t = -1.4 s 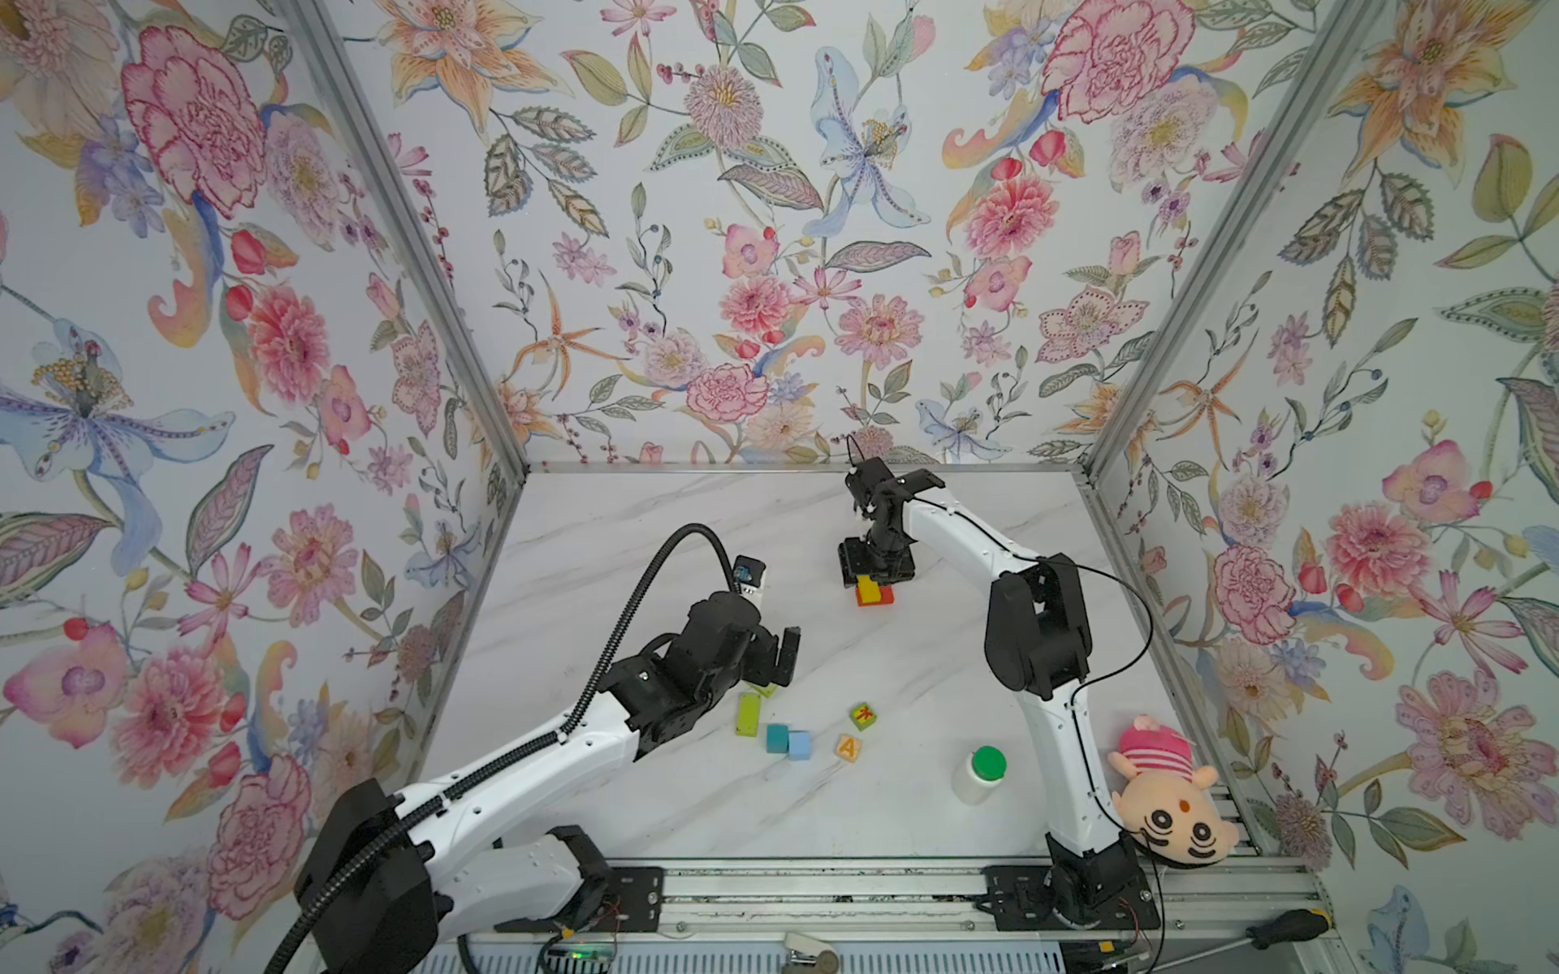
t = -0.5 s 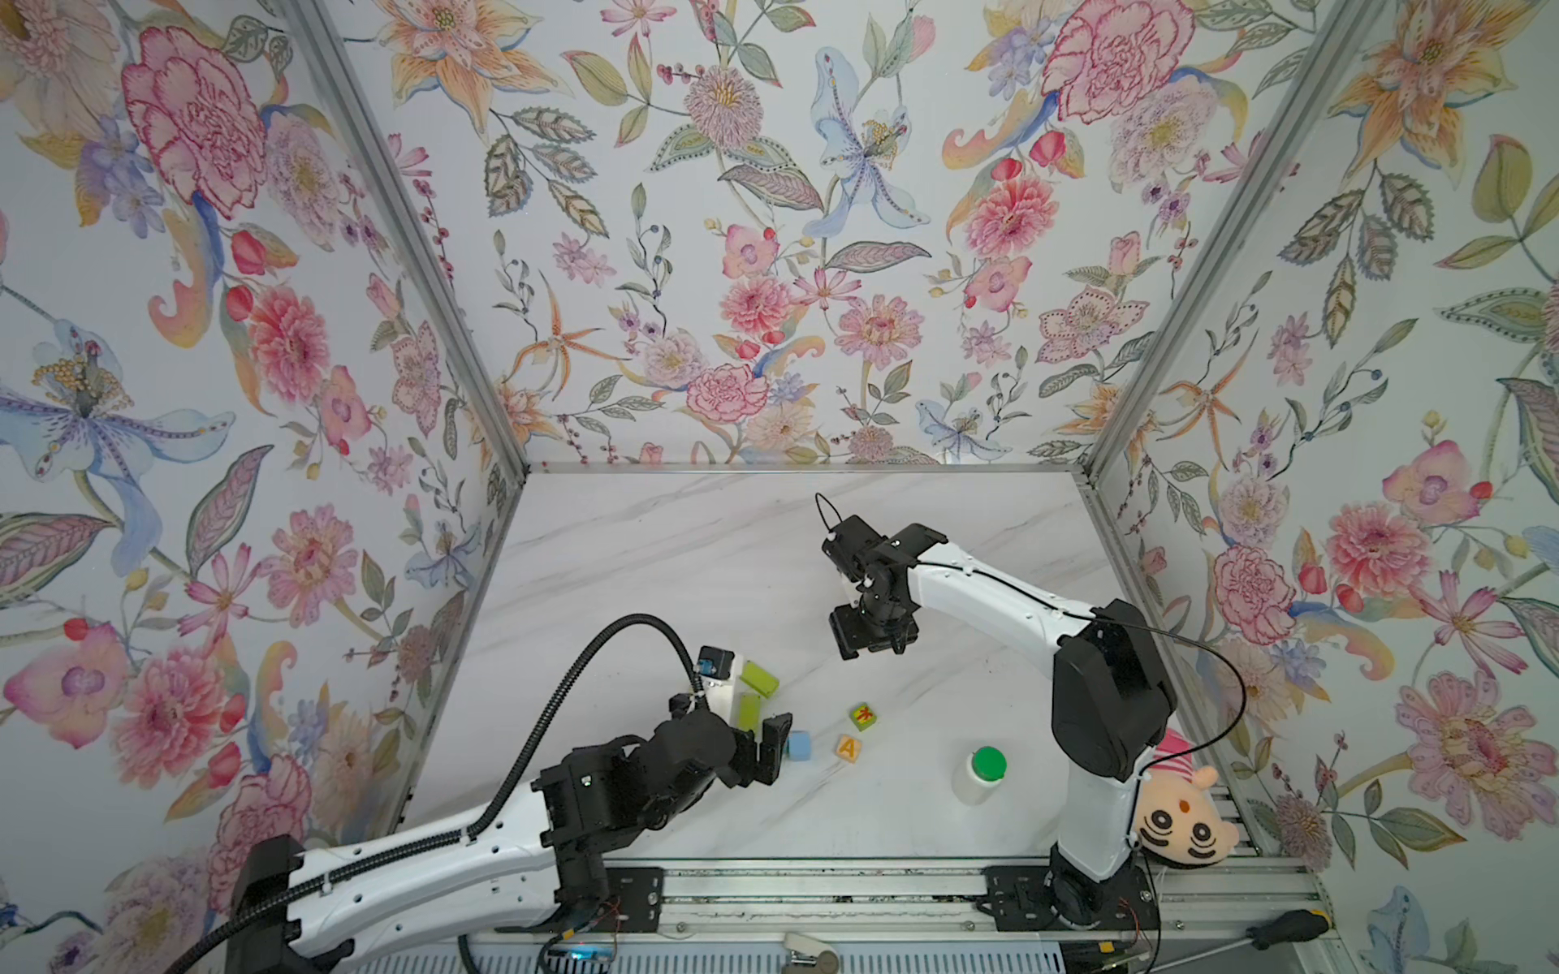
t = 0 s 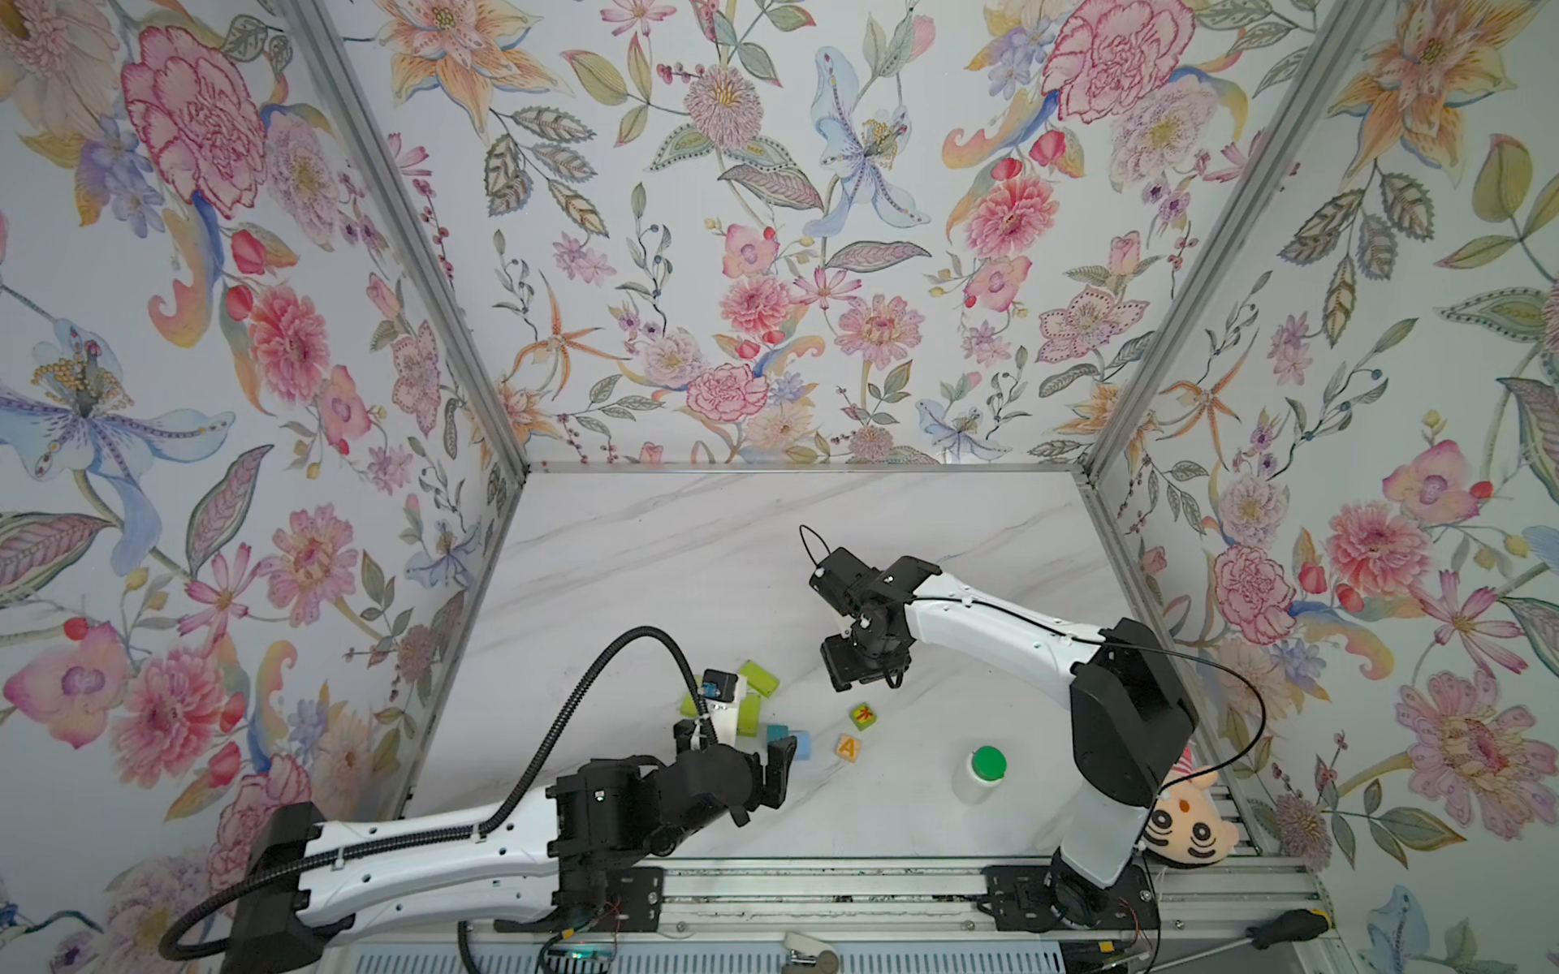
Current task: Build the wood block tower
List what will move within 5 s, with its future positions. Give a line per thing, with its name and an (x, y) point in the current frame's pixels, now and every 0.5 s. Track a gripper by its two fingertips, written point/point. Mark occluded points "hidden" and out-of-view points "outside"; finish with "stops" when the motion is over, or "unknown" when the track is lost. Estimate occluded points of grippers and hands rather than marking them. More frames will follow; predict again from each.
lime green rectangular block: (760, 679) (760, 679) (760, 679) (767, 676) (779, 670) (811, 652) (865, 595) (898, 579) stops
robot's left gripper: (731, 725)/(795, 743) (697, 732)/(762, 742) (686, 729)/(754, 736) (680, 723)/(747, 729) (683, 721)/(751, 727) (695, 705)/(764, 713) (736, 657)/(804, 671) (782, 609)/(848, 630) (780, 603)/(844, 624) stops
robot's right gripper: (835, 684)/(871, 673) (763, 667)/(796, 654) (745, 680)/(775, 664) (750, 681)/(776, 667) (765, 673)/(787, 663) (794, 662)/(809, 655) (856, 589)/(872, 587) (887, 581)/(903, 580) stops

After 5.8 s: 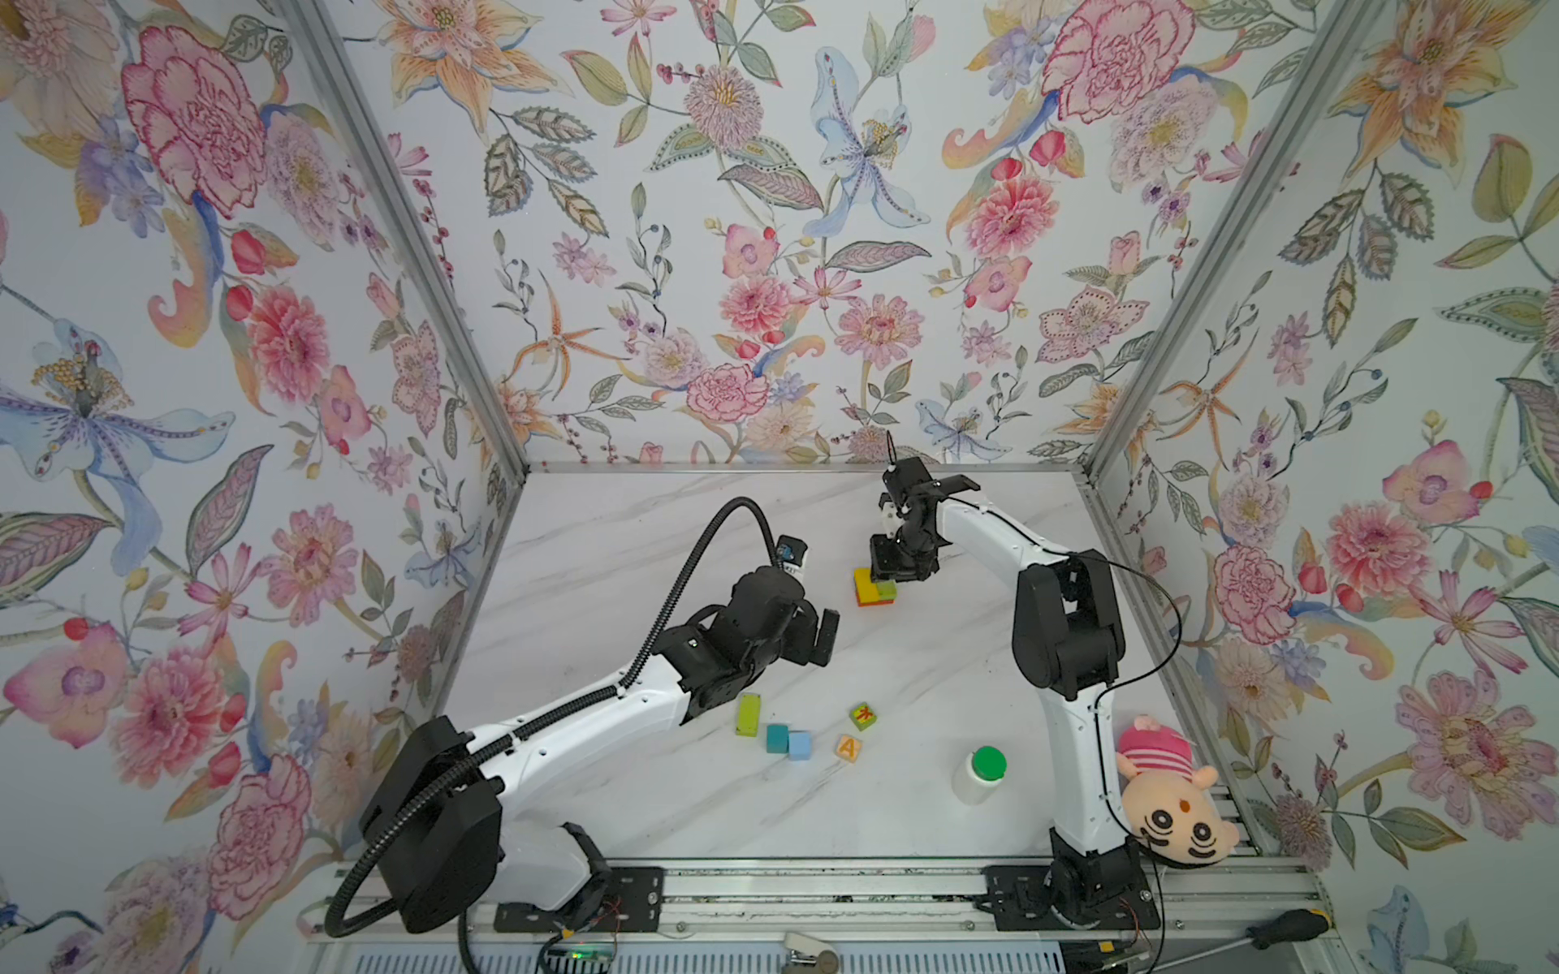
lime green rectangular block: (748, 716) (748, 716) (748, 716) (748, 716) (748, 716) (748, 716) (748, 716) (748, 716) (750, 715) (761, 709) (811, 669)
robot's left gripper: (773, 595)/(835, 616) (766, 590)/(830, 610) (734, 621)/(798, 637) (703, 692)/(766, 706) (678, 713)/(740, 723) (676, 710)/(737, 721) (668, 710)/(729, 717) stops
robot's right gripper: (873, 579)/(895, 579) (866, 581)/(900, 581) (856, 586)/(894, 583) (809, 653)/(850, 642) (750, 695)/(791, 681) (743, 702)/(784, 688) (738, 707)/(778, 693) (737, 708)/(770, 697) (736, 712)/(766, 702) (747, 708)/(765, 703) (793, 665)/(810, 663)

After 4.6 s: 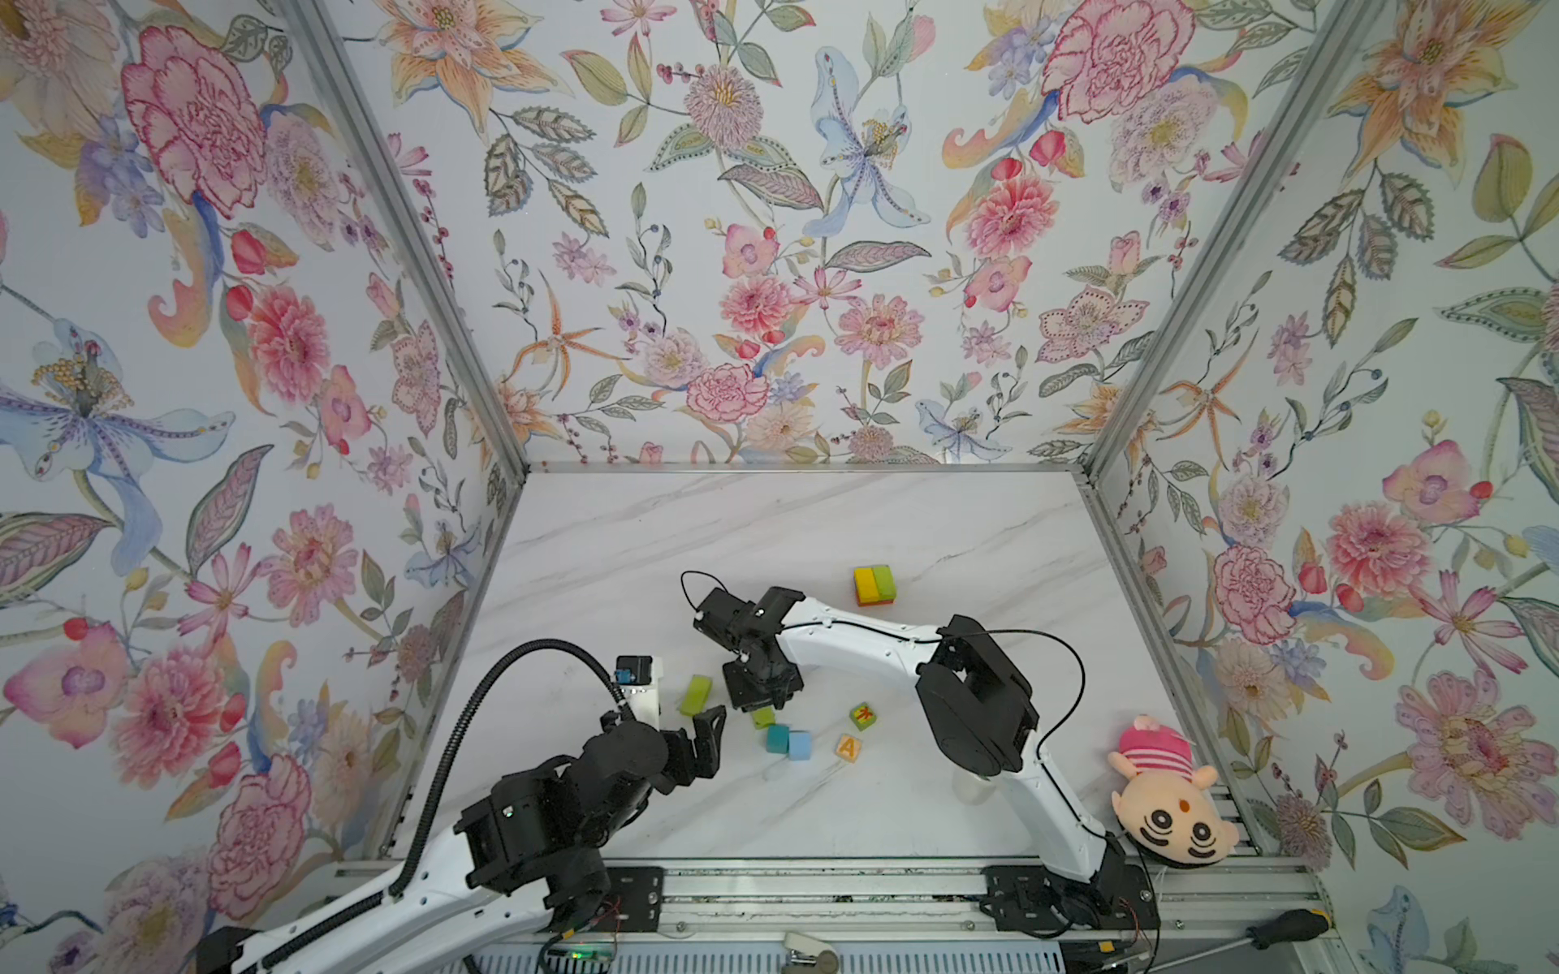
lime green rectangular block: (763, 706) (823, 660) (855, 655) hidden (843, 657) (843, 657) (843, 657) (843, 657) (843, 657) (847, 654) (851, 627)
robot's left gripper: (662, 707)/(725, 712) (667, 700)/(732, 707) (683, 681)/(751, 694) (685, 677)/(751, 691) (673, 679)/(740, 692) (690, 681)/(756, 698) (717, 679)/(781, 704) stops
robot's right gripper: (749, 704)/(767, 700) (810, 657)/(828, 656) (839, 658)/(867, 659) (816, 673)/(847, 673) (785, 653)/(816, 654) (806, 645)/(850, 639) (822, 661)/(869, 650) (822, 671)/(867, 658) (823, 666)/(867, 652) (828, 663)/(859, 653) (832, 654)/(864, 644)

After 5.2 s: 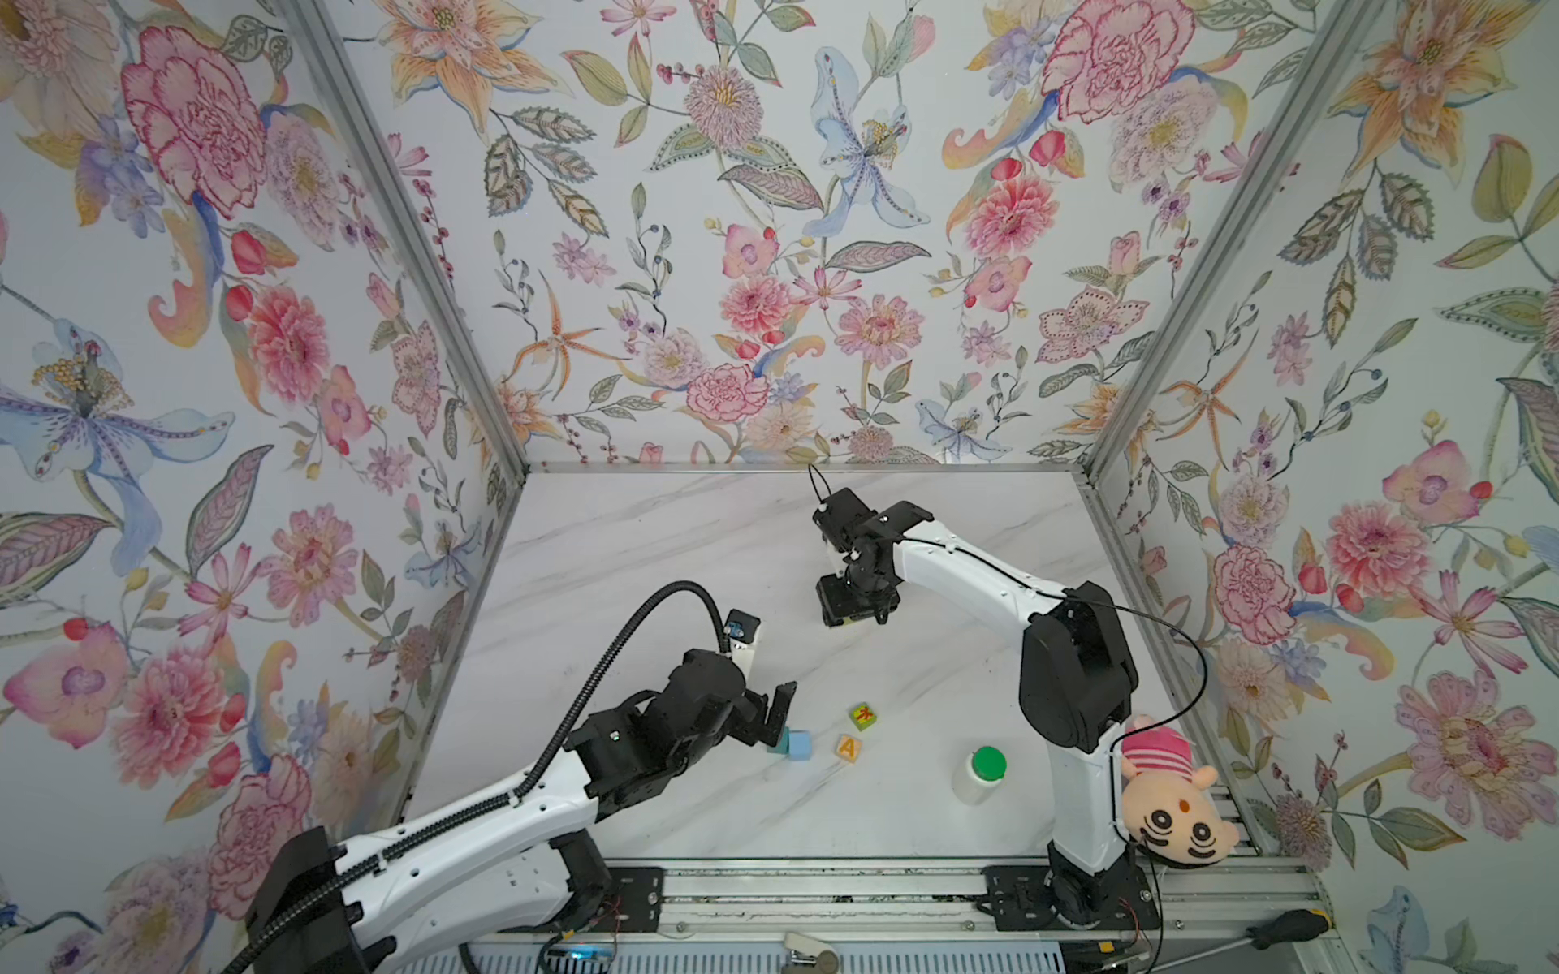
lime green rectangular block: (853, 614) (881, 573) (886, 560) (880, 564) stops
robot's left gripper: (732, 659)/(794, 687) (792, 589)/(852, 618) (791, 568)/(849, 597) (772, 558)/(829, 585) (764, 556)/(820, 582) (762, 555)/(817, 582) (758, 553)/(813, 579) (757, 554)/(812, 579) (745, 554)/(801, 577) (679, 630)/(739, 627) (682, 689)/(727, 683)
robot's right gripper: (829, 621)/(862, 614) (868, 568)/(901, 565) (864, 566)/(895, 564) (862, 566)/(893, 564) (860, 569)/(892, 568) (859, 569)/(890, 568) (857, 572)/(888, 571) (850, 572)/(895, 570) (847, 554)/(899, 552) (839, 549)/(895, 545) (806, 568)/(860, 560)

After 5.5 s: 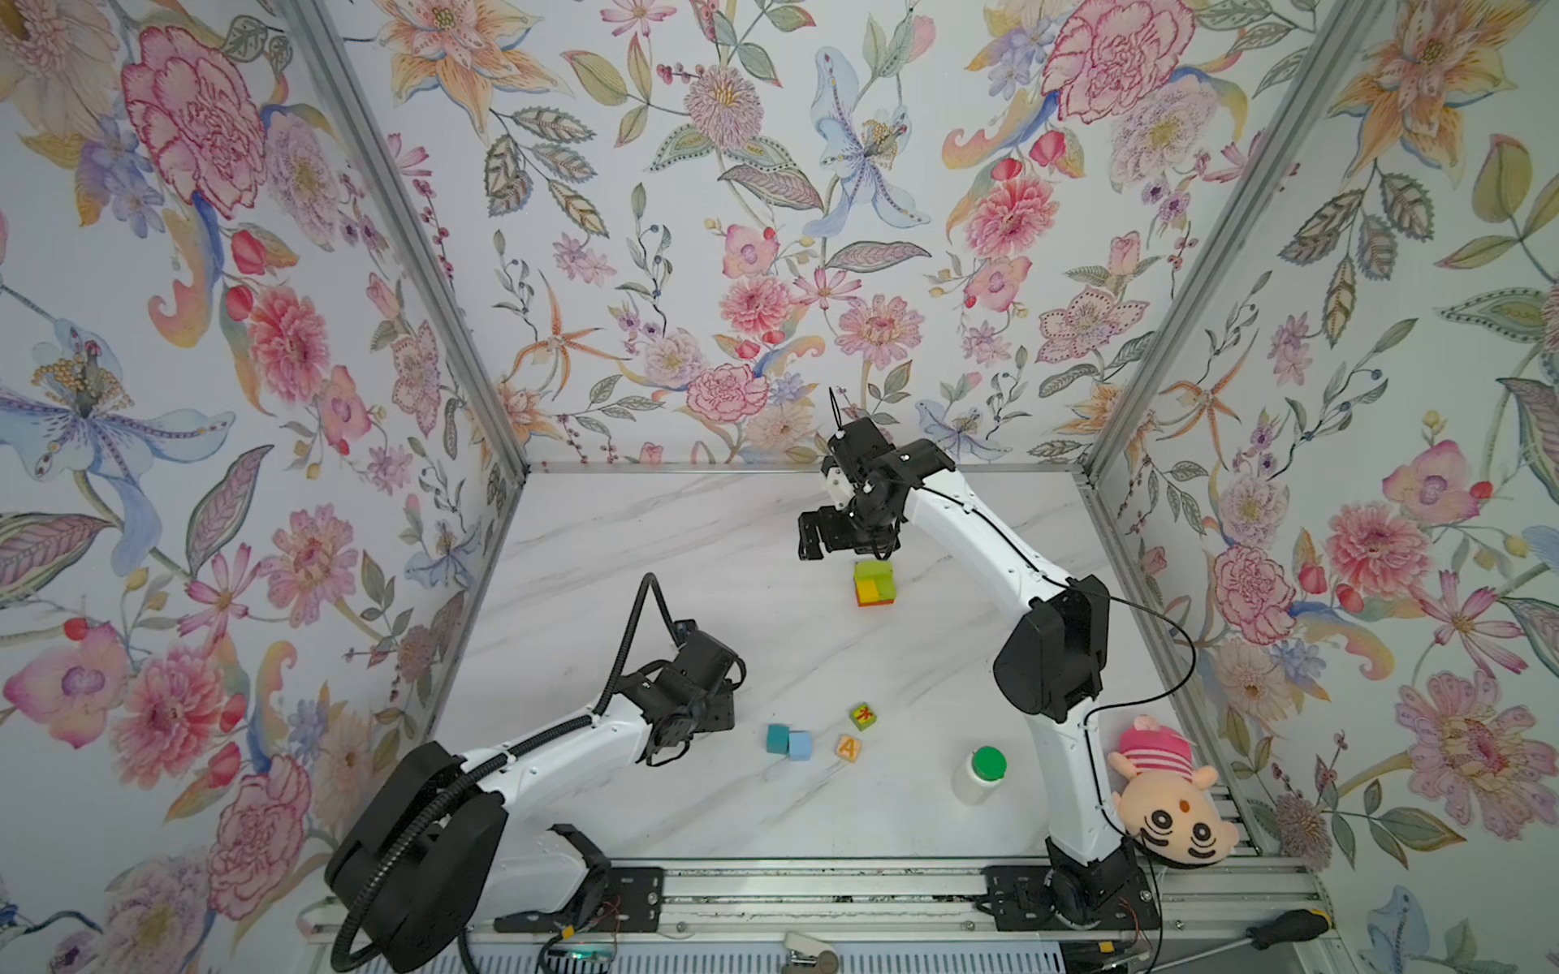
lime green rectangular block: hidden hidden (706, 692) (716, 687) hidden hidden hidden hidden (796, 636) stops
robot's left gripper: (679, 705)/(725, 701) (678, 697)/(719, 694) (706, 674)/(723, 675) (708, 666)/(734, 668) (691, 679)/(726, 677) (698, 683)/(725, 681) (724, 662)/(742, 663) (782, 628)/(799, 633) (780, 624)/(820, 641) (708, 614)/(759, 621) (655, 643)/(718, 640)
robot's right gripper: (801, 555)/(856, 550) (810, 555)/(865, 551) (827, 569)/(881, 564) (848, 555)/(904, 552) (849, 559)/(905, 554) (854, 564)/(910, 560) (860, 565)/(916, 562) (891, 582)/(950, 581) (893, 588)/(951, 590) (868, 552)/(921, 548) (793, 616)/(839, 591)

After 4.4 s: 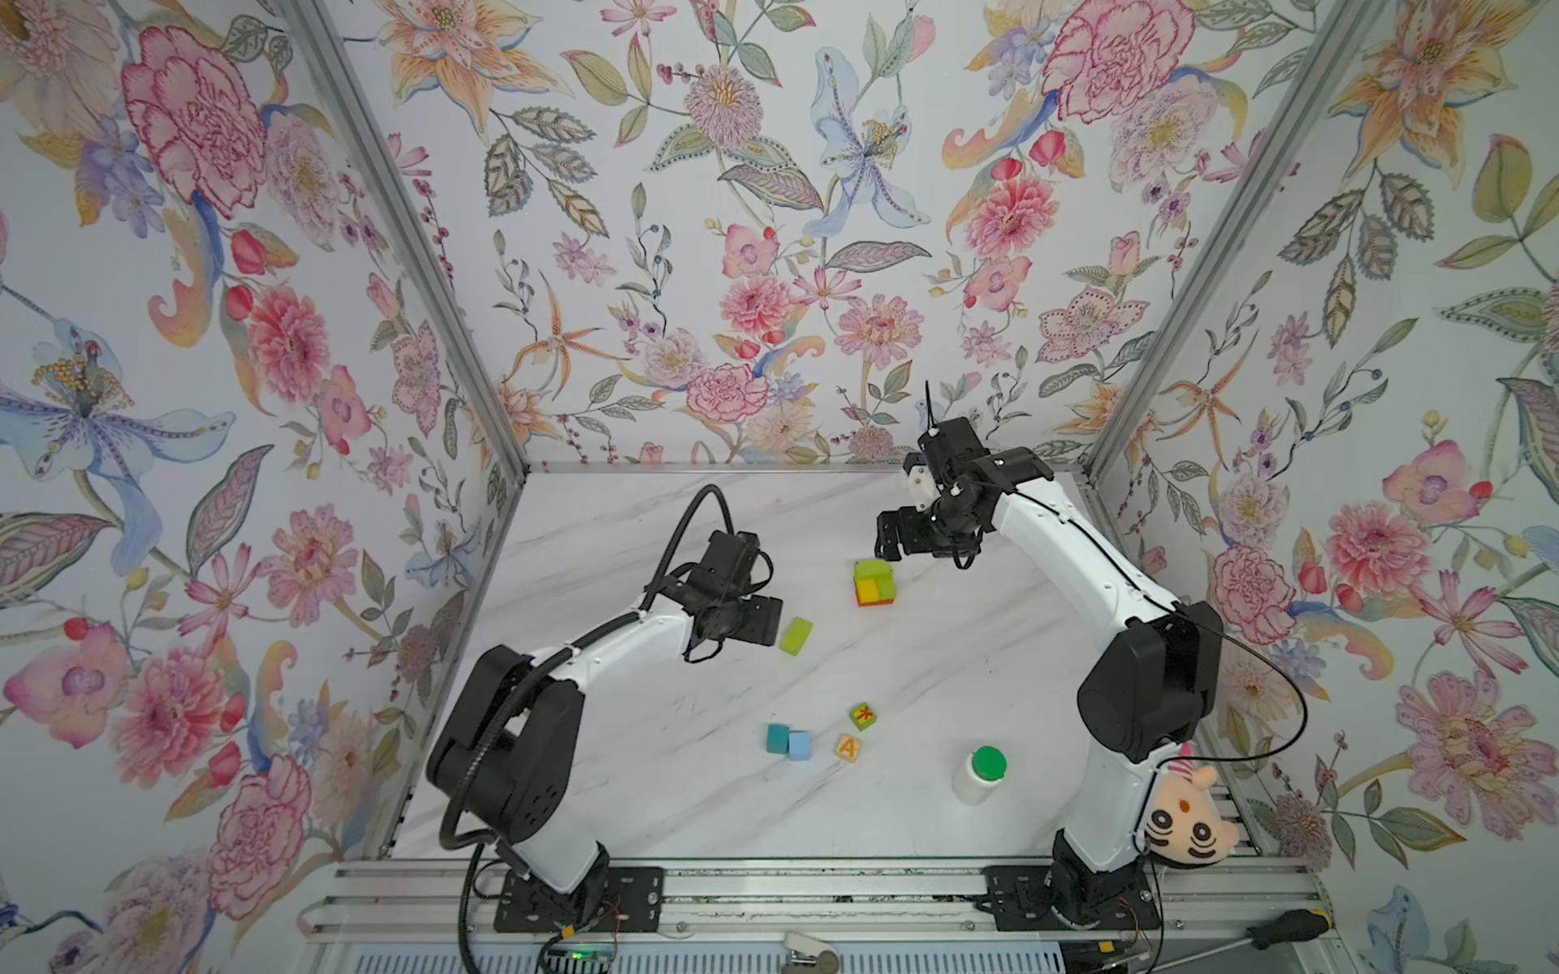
robot's left gripper: (728, 610)/(777, 620) (658, 639)/(720, 637) (653, 641)/(715, 637) (660, 636)/(722, 634) (665, 626)/(726, 627) (660, 628)/(722, 629) (653, 634)/(716, 634) (653, 635)/(715, 635) (654, 638)/(716, 638) (663, 611)/(725, 614) (681, 583)/(743, 588)
robot's right gripper: (877, 554)/(932, 551) (799, 606)/(846, 585) (783, 643)/(824, 614) (781, 649)/(819, 619) (779, 648)/(814, 620) (775, 654)/(806, 626) (778, 653)/(806, 627) (780, 656)/(807, 628) (785, 653)/(807, 632) (801, 644)/(826, 625) (841, 601)/(871, 590)

